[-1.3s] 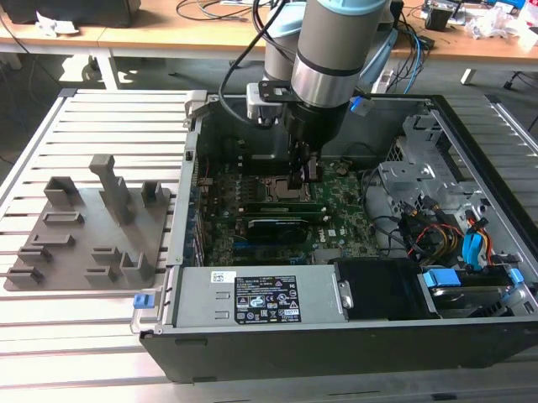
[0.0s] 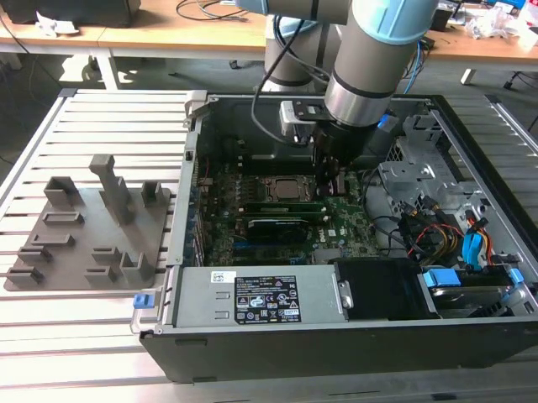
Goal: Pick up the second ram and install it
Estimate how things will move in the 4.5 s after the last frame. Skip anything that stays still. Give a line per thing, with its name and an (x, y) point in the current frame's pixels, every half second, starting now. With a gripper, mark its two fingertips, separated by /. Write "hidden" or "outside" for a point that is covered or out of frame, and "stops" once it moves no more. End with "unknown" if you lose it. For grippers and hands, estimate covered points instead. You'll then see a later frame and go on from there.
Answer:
black robot gripper: (322, 196)/(321, 192) (322, 199)/(321, 195) (322, 201)/(321, 197) (311, 201)/(310, 197) (288, 201)/(288, 197) (270, 201)/(270, 197) (261, 201)/(261, 196) (261, 203)/(261, 199) (263, 200)/(263, 195) (265, 192)/(265, 188)

